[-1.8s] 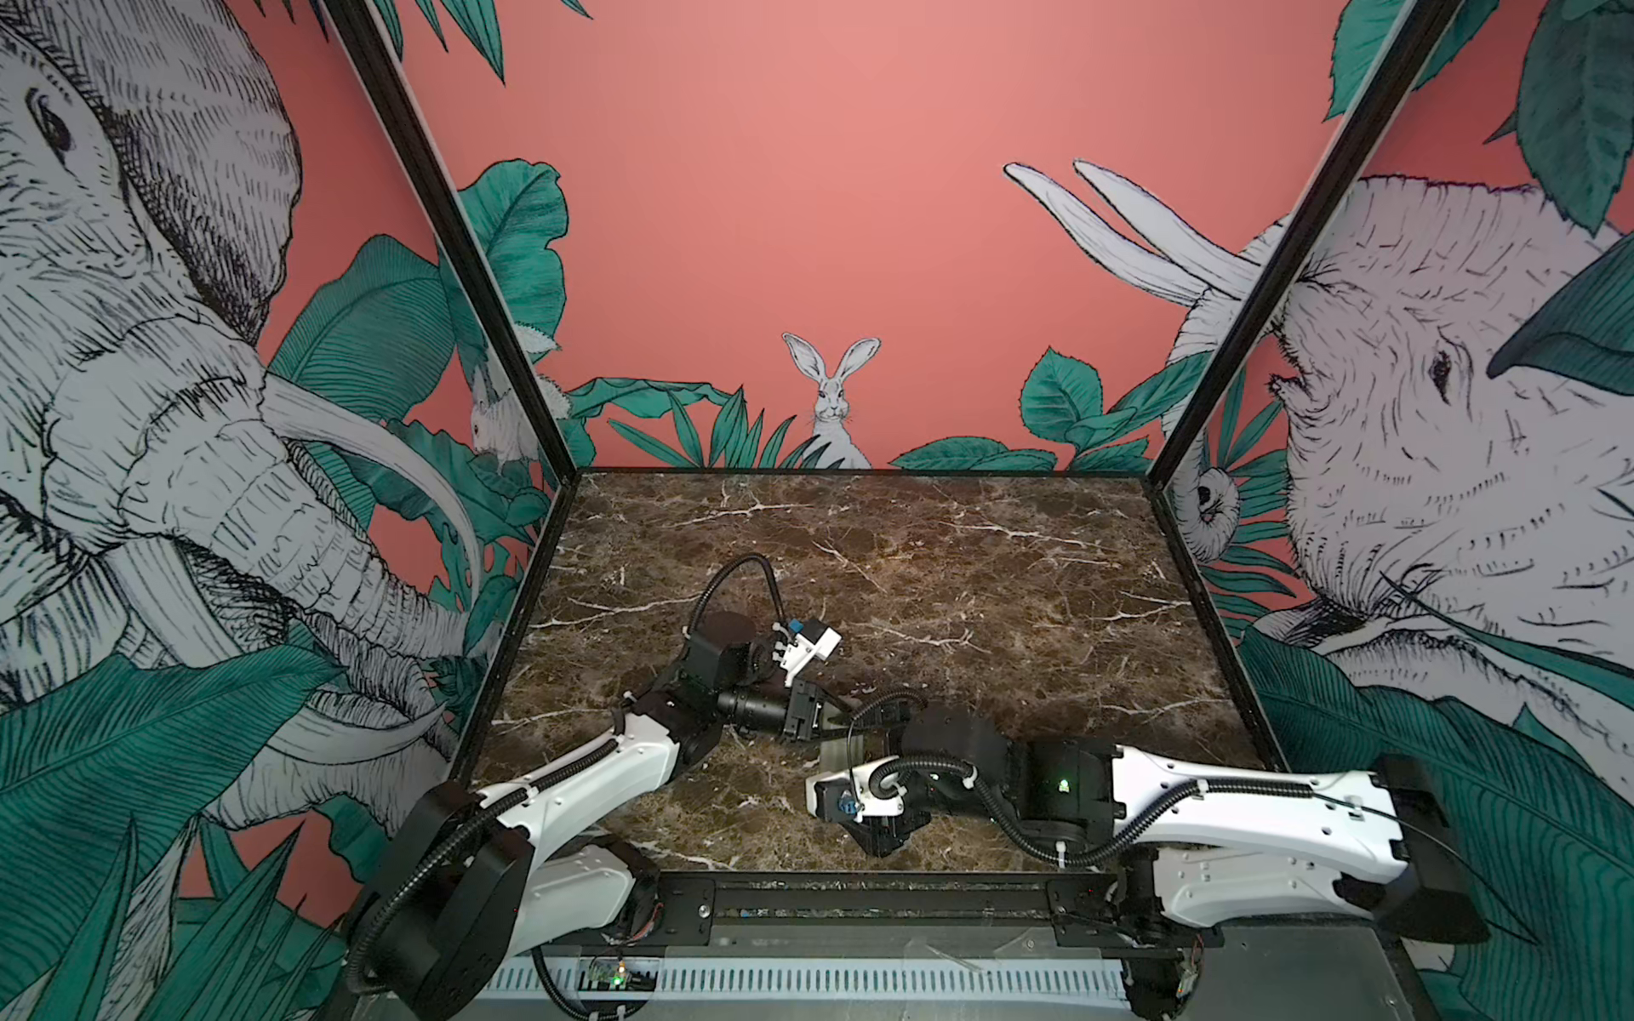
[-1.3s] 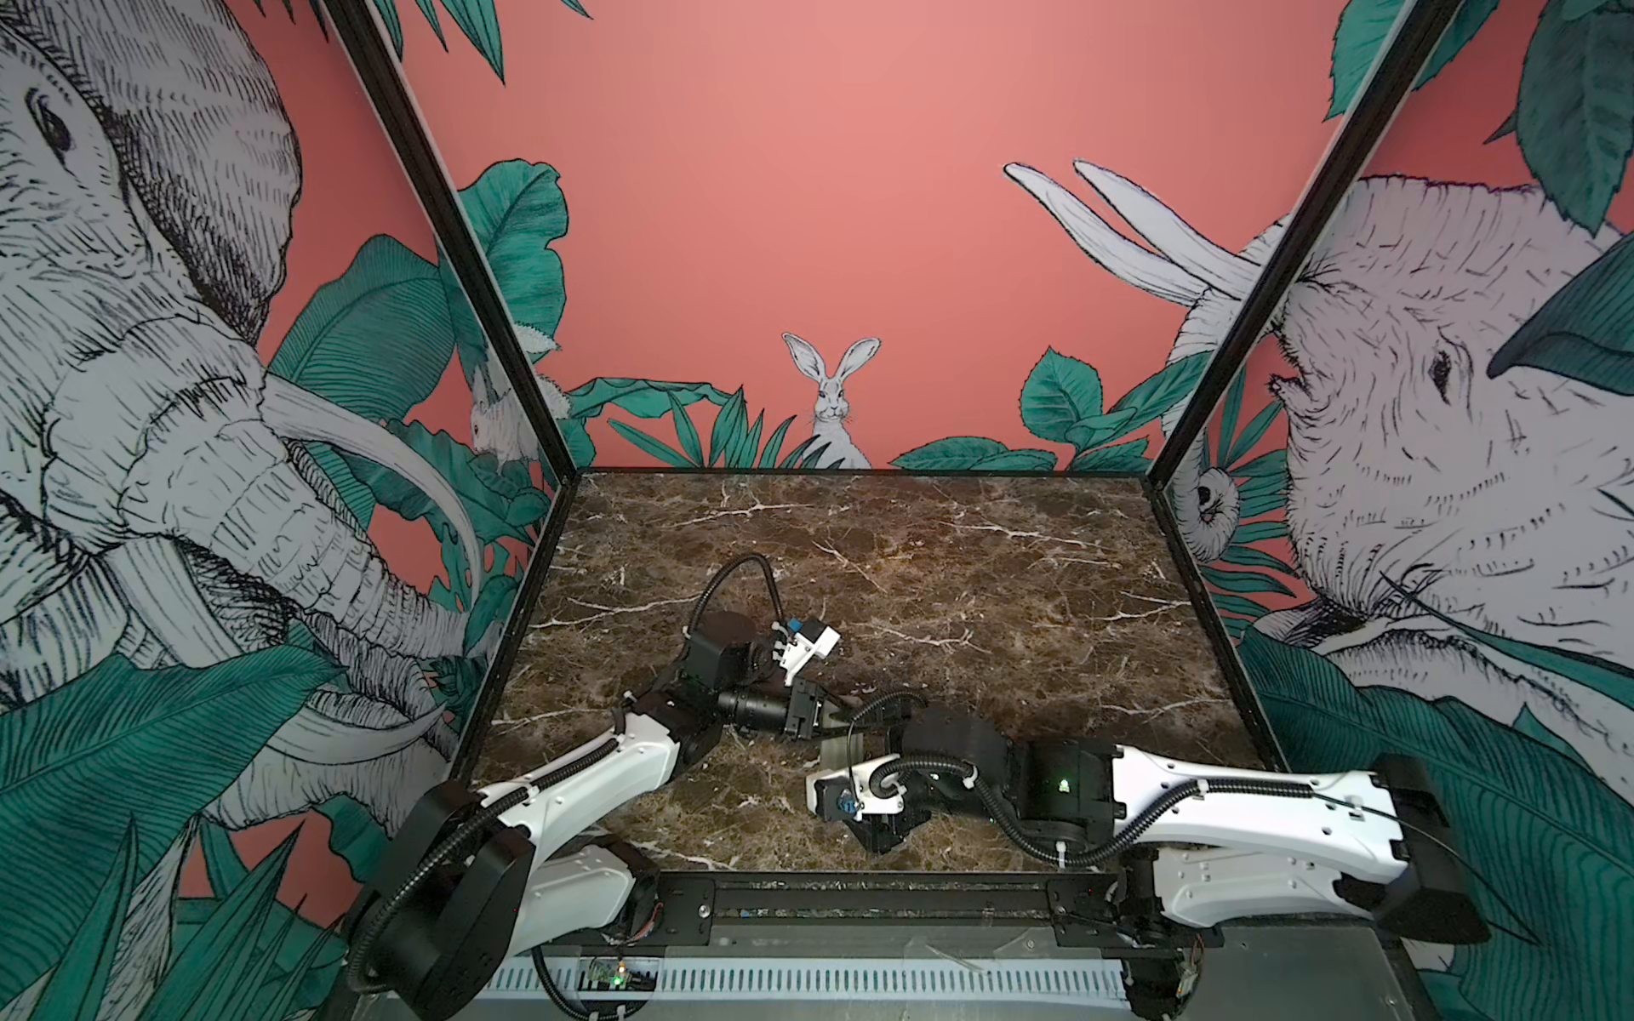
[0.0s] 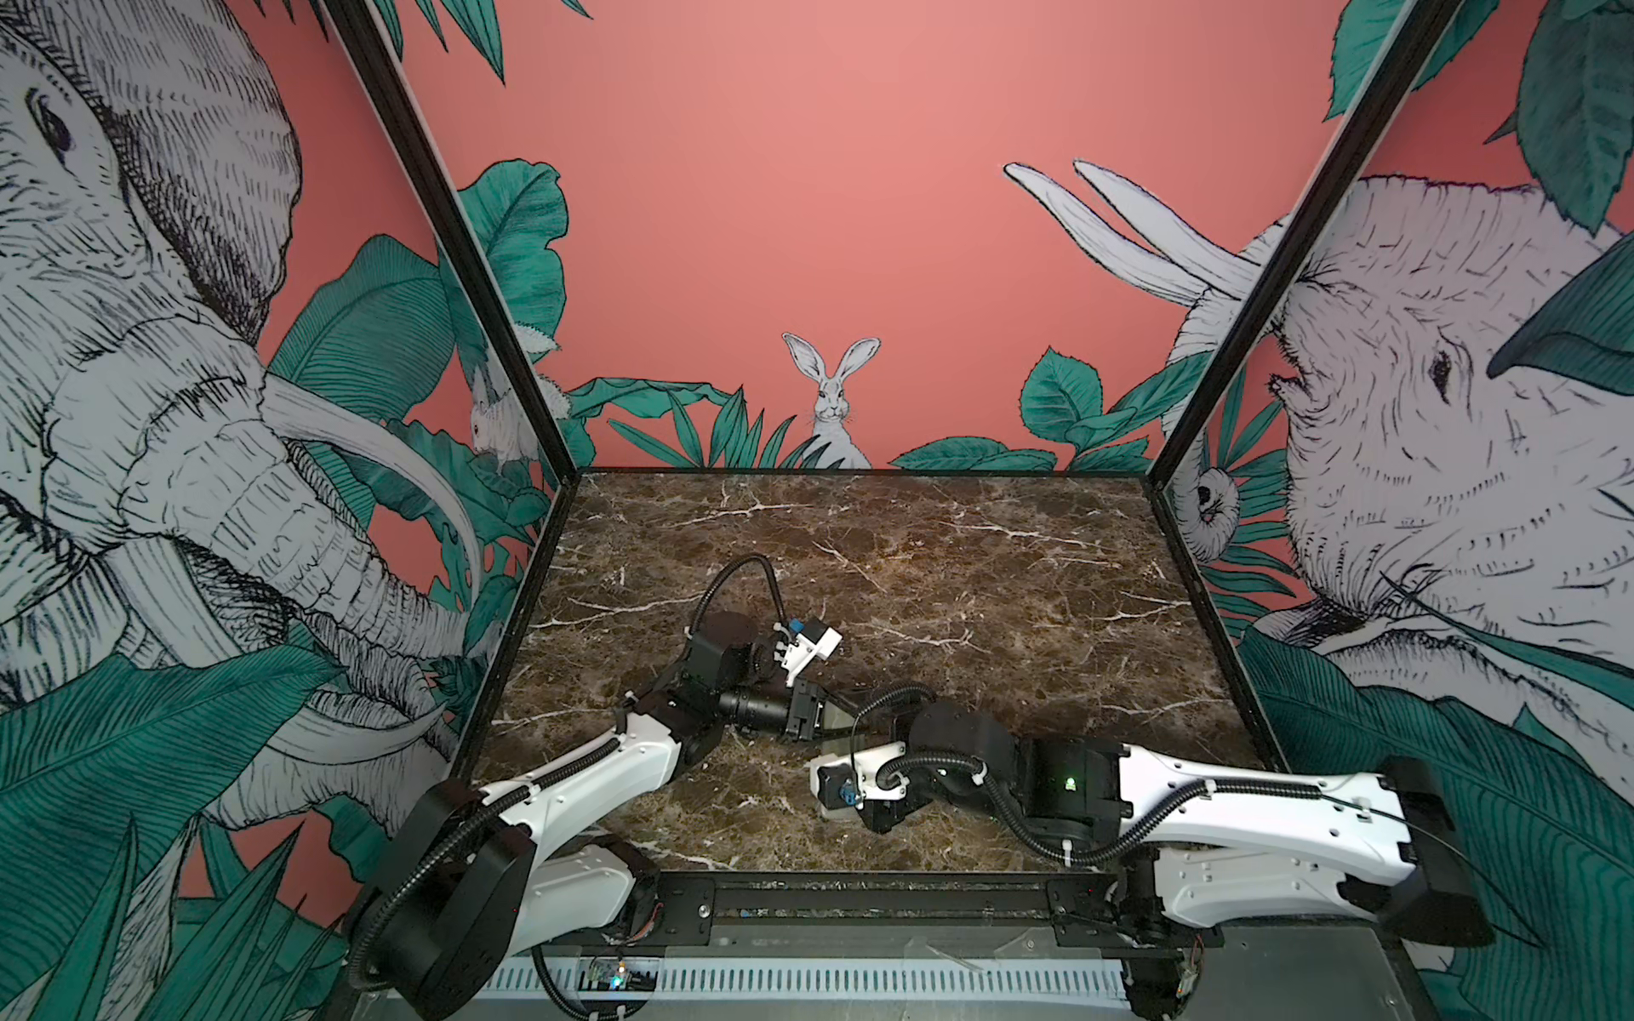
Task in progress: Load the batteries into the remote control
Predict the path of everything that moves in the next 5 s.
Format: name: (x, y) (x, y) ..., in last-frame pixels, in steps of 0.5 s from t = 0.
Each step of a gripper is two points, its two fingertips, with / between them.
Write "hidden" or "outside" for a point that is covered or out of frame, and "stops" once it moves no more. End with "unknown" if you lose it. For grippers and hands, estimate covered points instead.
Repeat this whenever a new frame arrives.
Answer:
robot's right gripper: (839, 783)/(840, 700) (840, 798)/(839, 713) (834, 804)/(833, 718) (834, 808)/(833, 722) (834, 809)/(833, 723) (834, 812)/(832, 726) (833, 814)/(831, 728) (833, 816)/(830, 729) (832, 818)/(829, 731) (832, 820)/(829, 733) (837, 835)/(831, 747)

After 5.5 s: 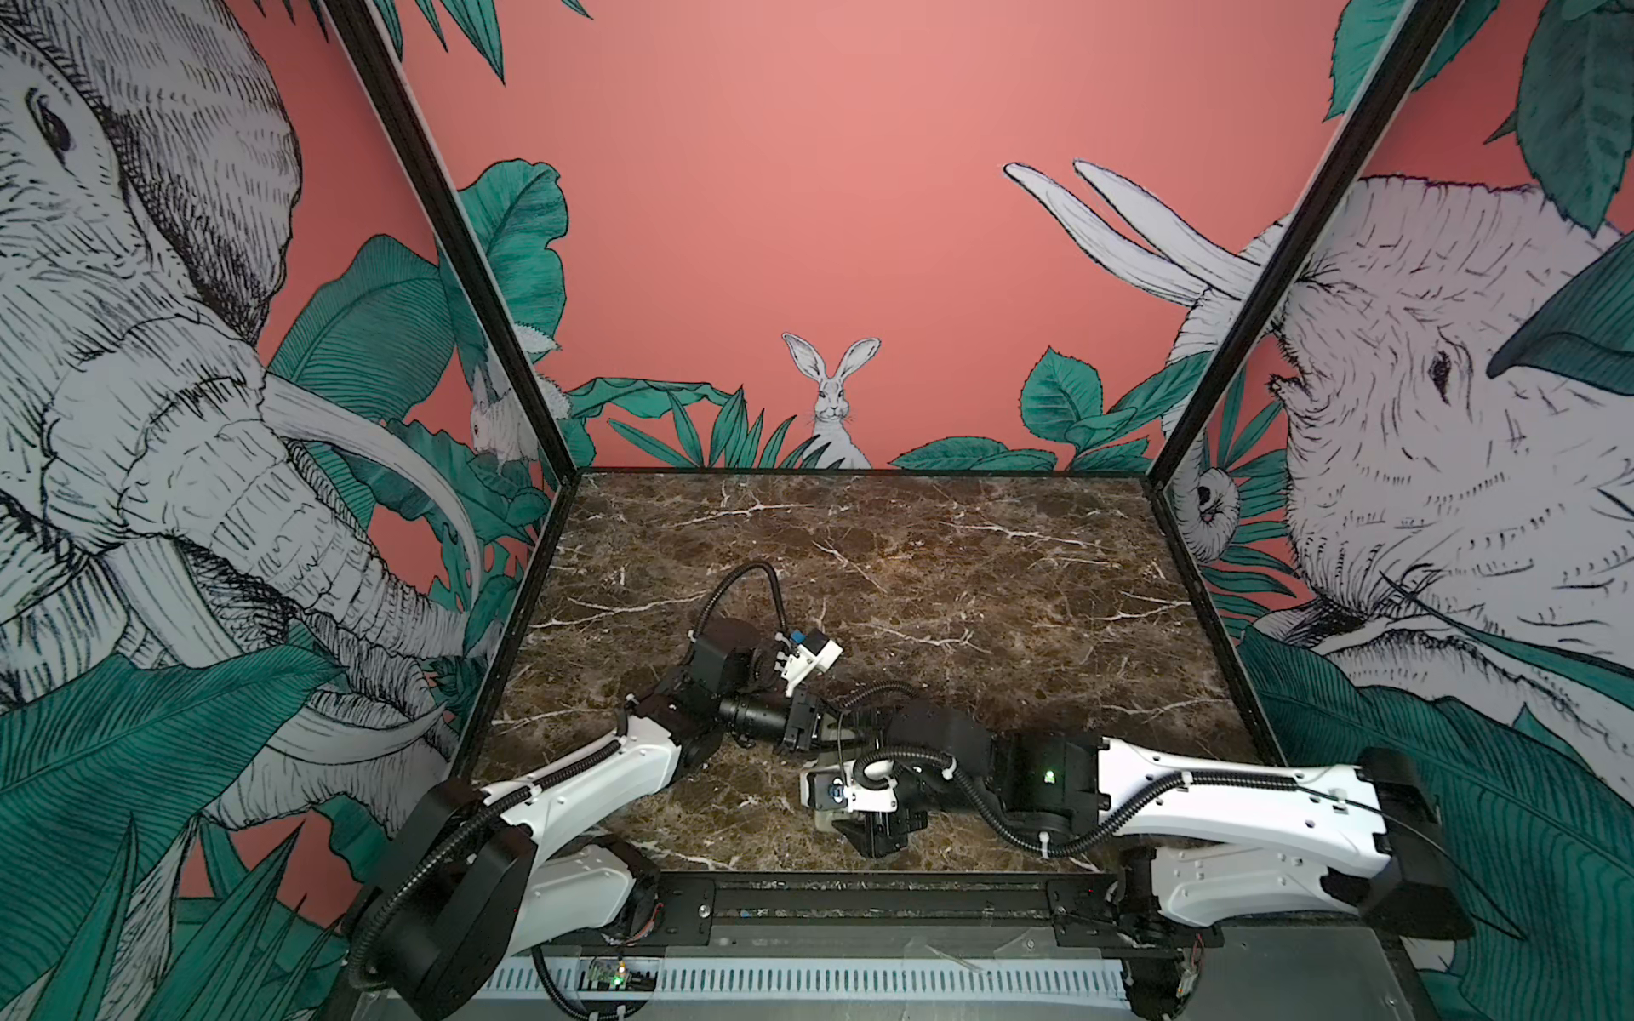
robot's right gripper: (834, 824)/(830, 737) (834, 820)/(831, 733) (835, 819)/(830, 733) (835, 818)/(830, 732) (834, 816)/(830, 729) (832, 813)/(828, 728) (833, 807)/(829, 724) (836, 803)/(835, 720) (836, 783)/(842, 700) (837, 808)/(838, 722) (834, 816)/(833, 730)

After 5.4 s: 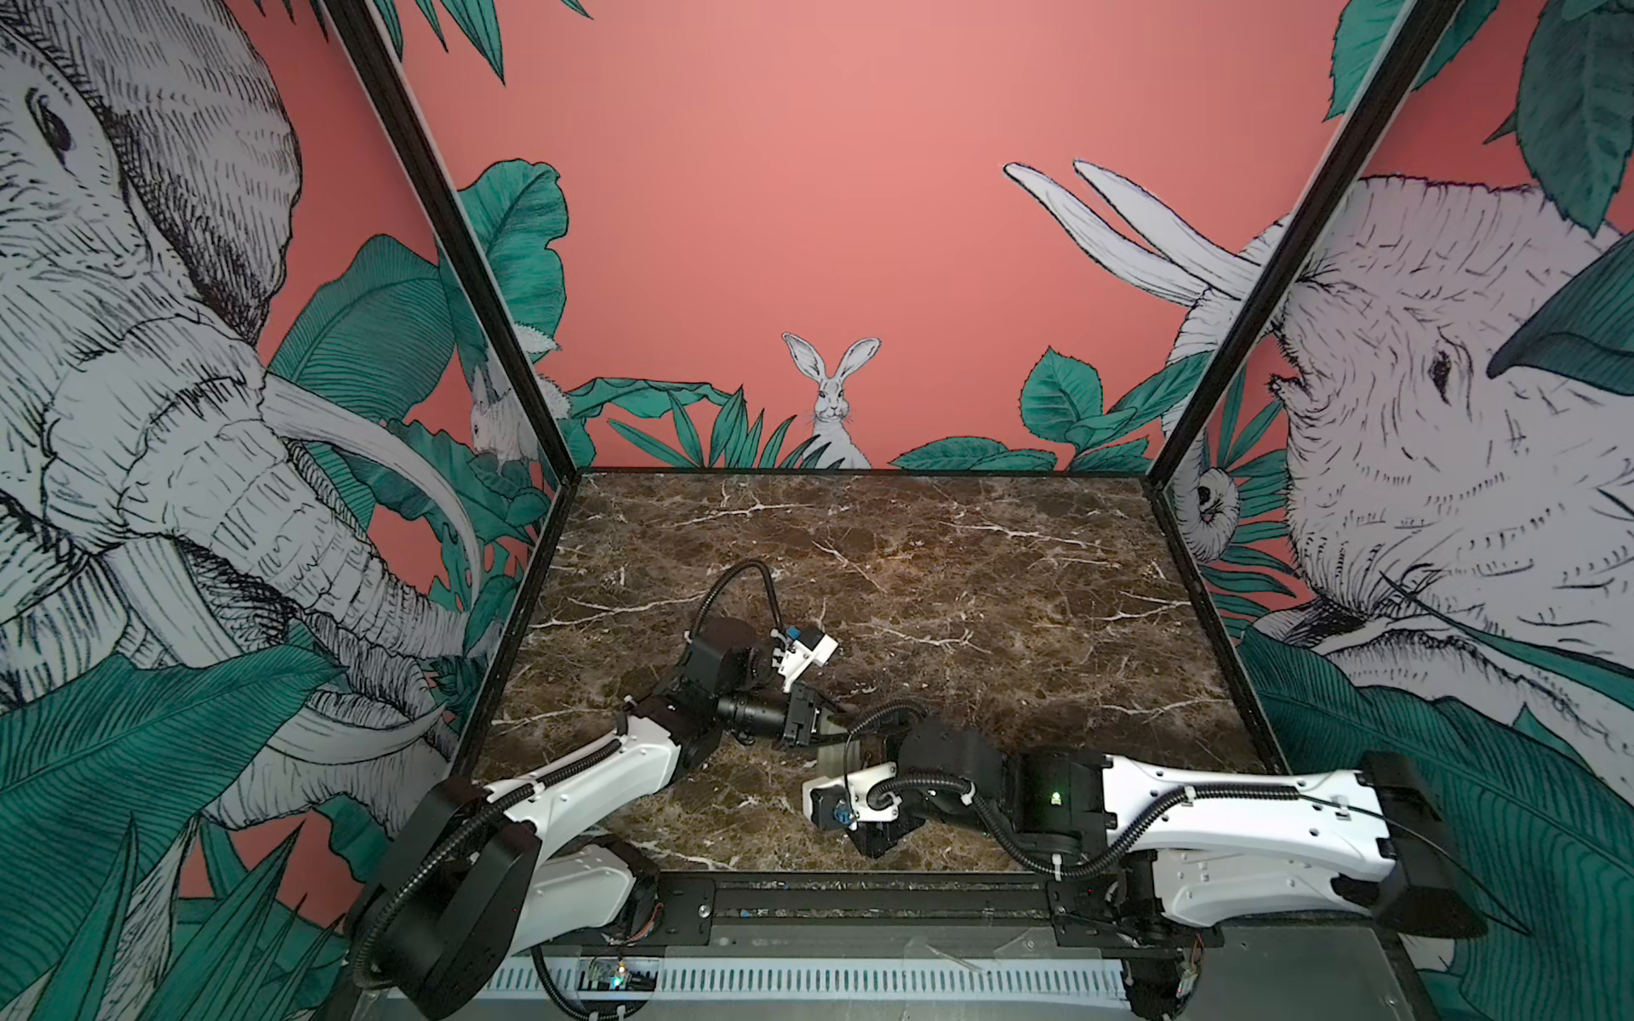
grey remote control: (835, 766) (836, 761) (838, 757) (840, 755) (841, 752) (842, 749) (842, 751) (842, 753) (842, 748) (840, 735) (835, 718)
robot's left gripper: (863, 736)/(867, 734) (863, 729)/(867, 726) (863, 725)/(867, 723) (864, 723)/(867, 720) (864, 722)/(868, 719) (864, 720)/(868, 717) (864, 720)/(868, 717) (863, 724)/(867, 721) (862, 717)/(866, 713) (861, 703)/(864, 700) (856, 691)/(860, 687)
robot's right gripper: (832, 807)/(831, 724) (833, 799)/(832, 719) (836, 796)/(837, 719) (837, 793)/(841, 718) (840, 792)/(846, 718) (842, 789)/(850, 716) (841, 780)/(856, 706) (839, 763)/(864, 690) (839, 768)/(859, 695) (843, 772)/(857, 699) (864, 742)/(884, 674)

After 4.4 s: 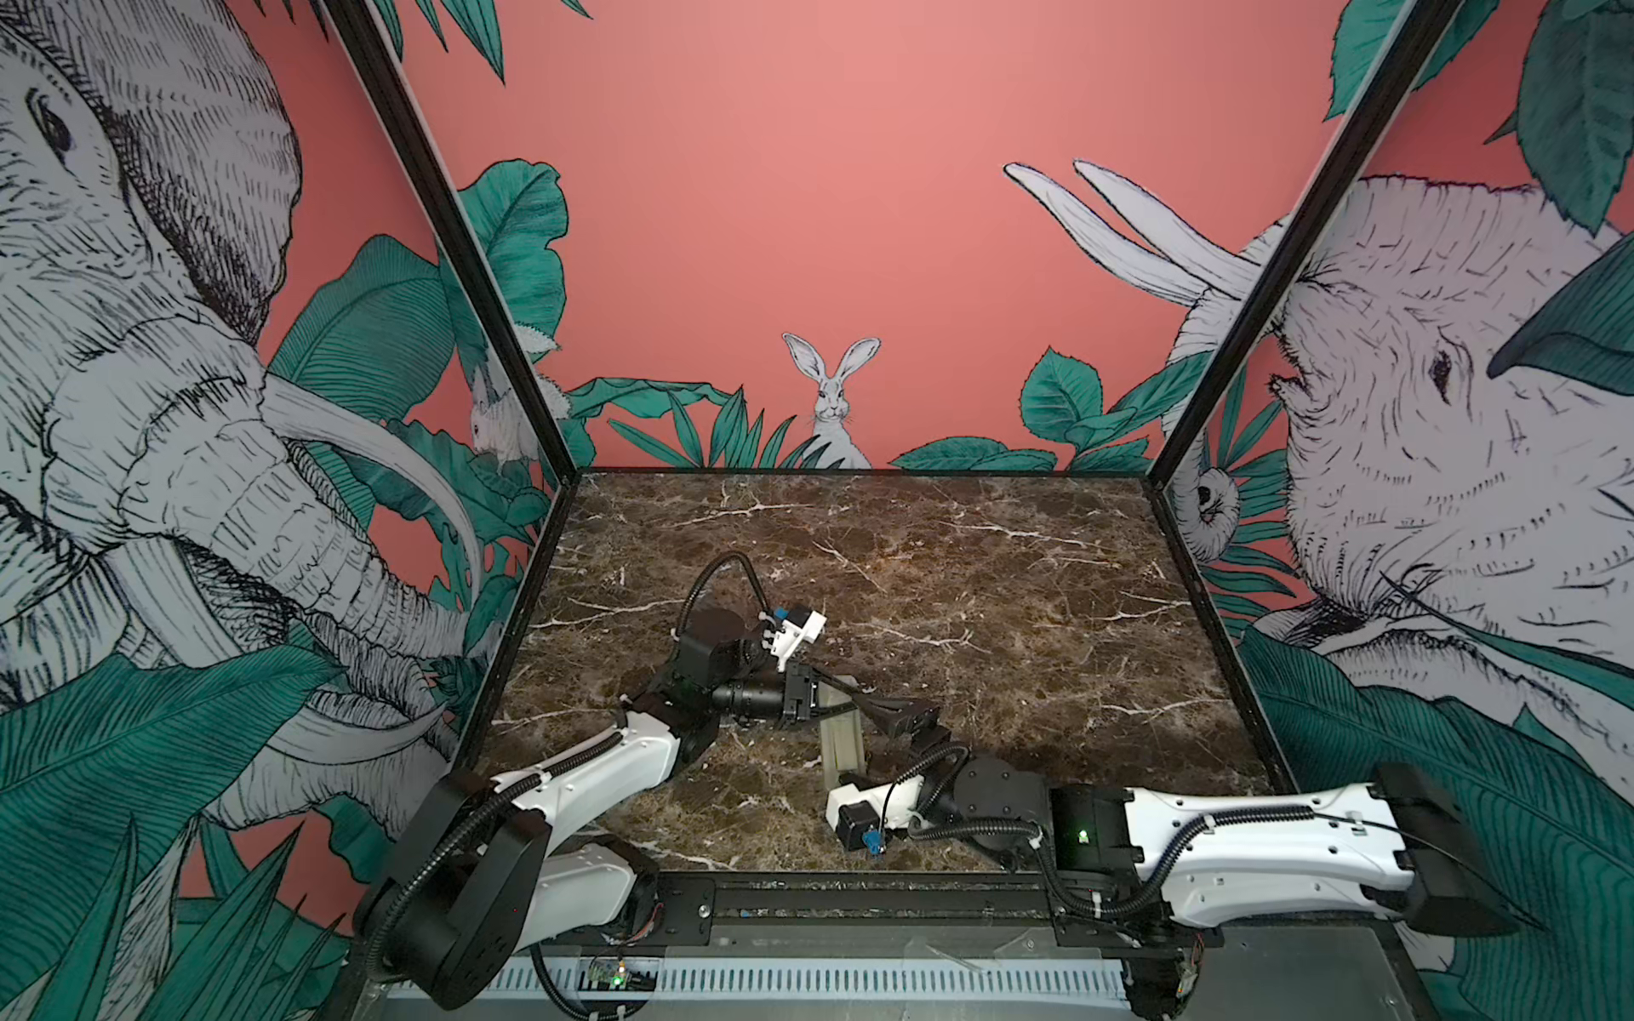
grey remote control: (840, 738) (837, 722) (828, 702) stops
robot's left gripper: (862, 707)/(865, 703) (857, 695)/(861, 691) (842, 664)/(848, 660) (837, 646)/(847, 645) stops
robot's right gripper: (841, 774)/(855, 702) (859, 746)/(877, 676) (872, 715)/(923, 649) (867, 725)/(919, 683) (836, 735)/(881, 699) (827, 731)/(865, 702) (828, 724)/(856, 703) (832, 719)/(848, 707) stops

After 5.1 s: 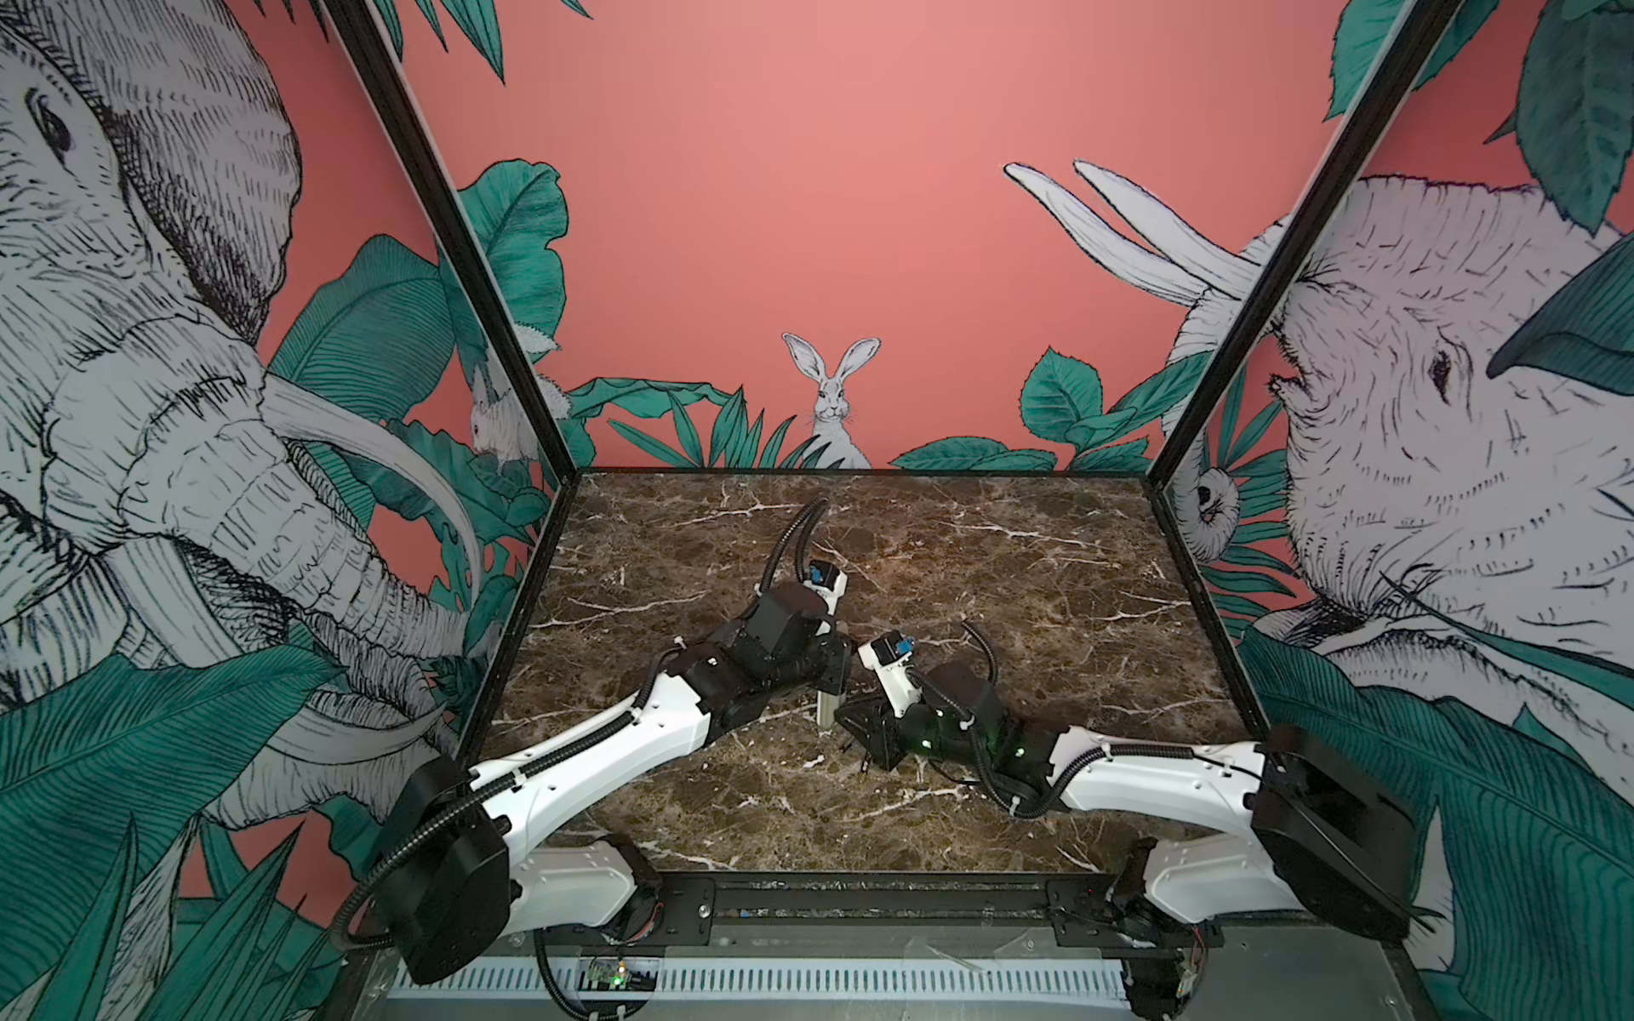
grey remote control: (830, 689) (837, 689) (842, 691) (846, 692) (847, 694) (850, 694) (848, 694) (848, 694) (849, 696) (848, 710) (845, 729)
robot's left gripper: (845, 643)/(857, 646) (853, 642)/(865, 645) (861, 644)/(873, 648) (867, 646)/(878, 650) (869, 647)/(880, 651) (871, 647)/(882, 651) (869, 647)/(880, 651) (867, 648)/(879, 652) (869, 651)/(881, 655) (876, 660)/(886, 663) (867, 700)/(873, 699)
robot's right gripper: (836, 716)/(841, 713) (840, 722)/(859, 708) (847, 724)/(857, 716) (847, 726)/(862, 715) (851, 723)/(863, 714) (846, 721)/(864, 708) (849, 718)/(861, 709) (851, 718)/(859, 712) (856, 715)/(862, 711) (853, 735)/(872, 710) (864, 776)/(884, 696)

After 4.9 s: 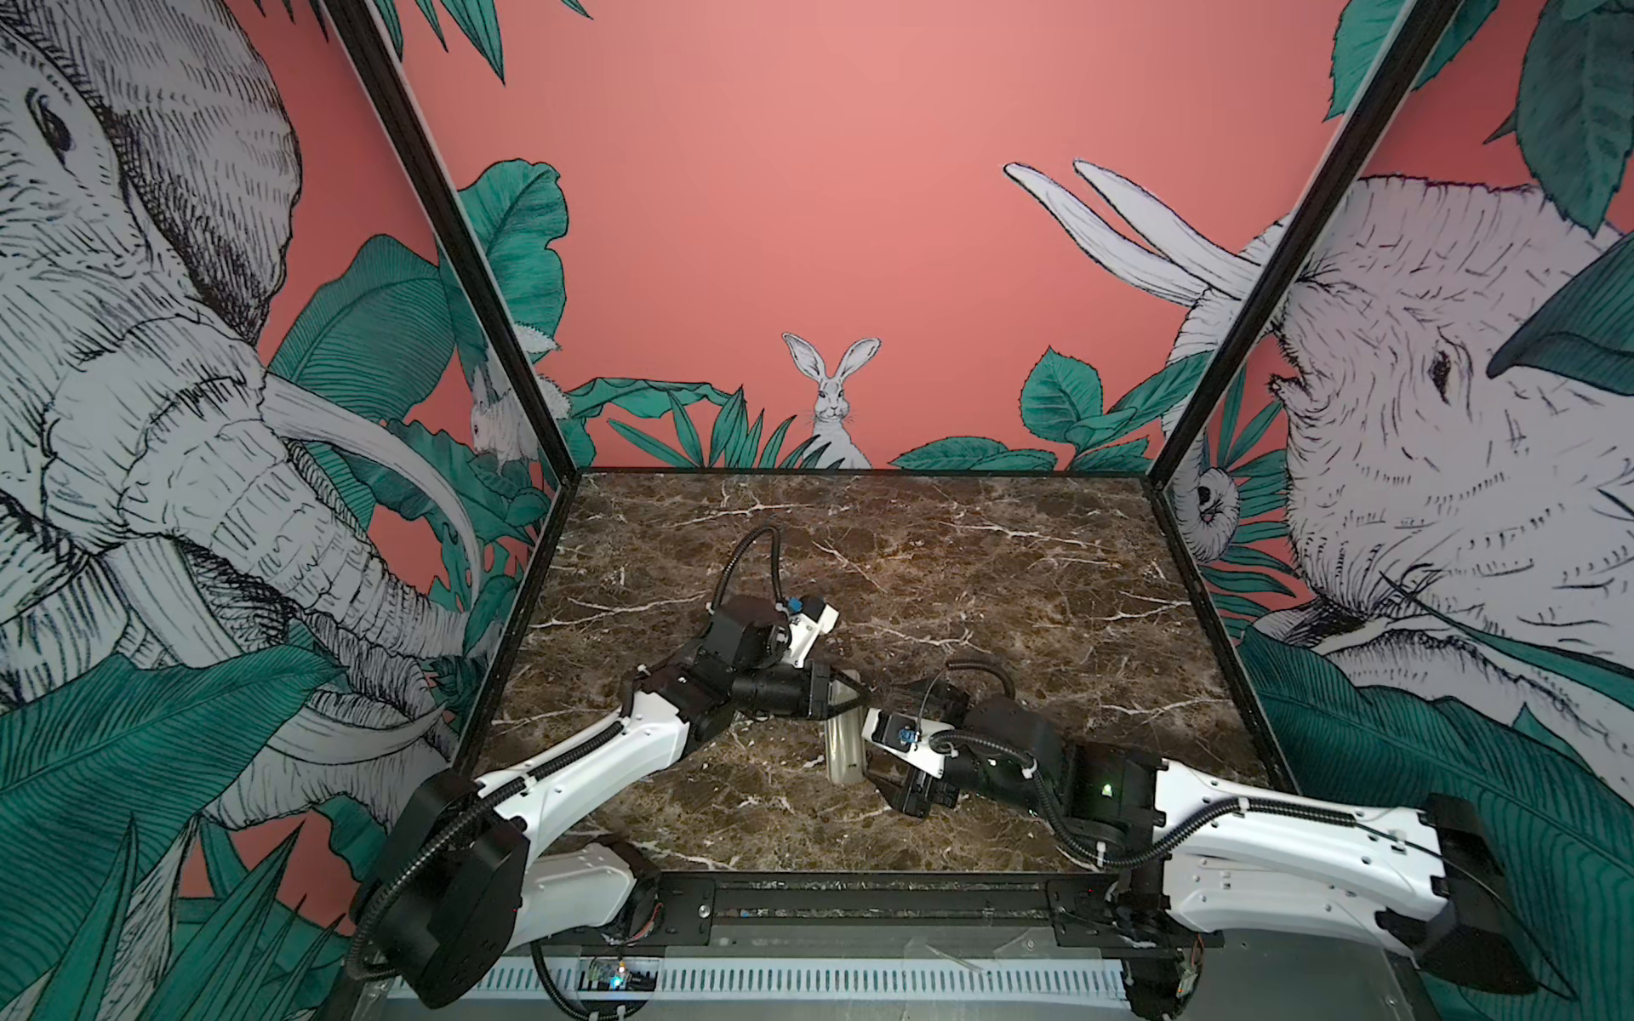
robot's right gripper: (864, 774)/(888, 697) (849, 779)/(857, 696) (847, 795)/(850, 710) (850, 803)/(850, 717) (846, 792)/(848, 710) (846, 793)/(845, 712) (844, 786)/(843, 710) (846, 774)/(846, 702) stops

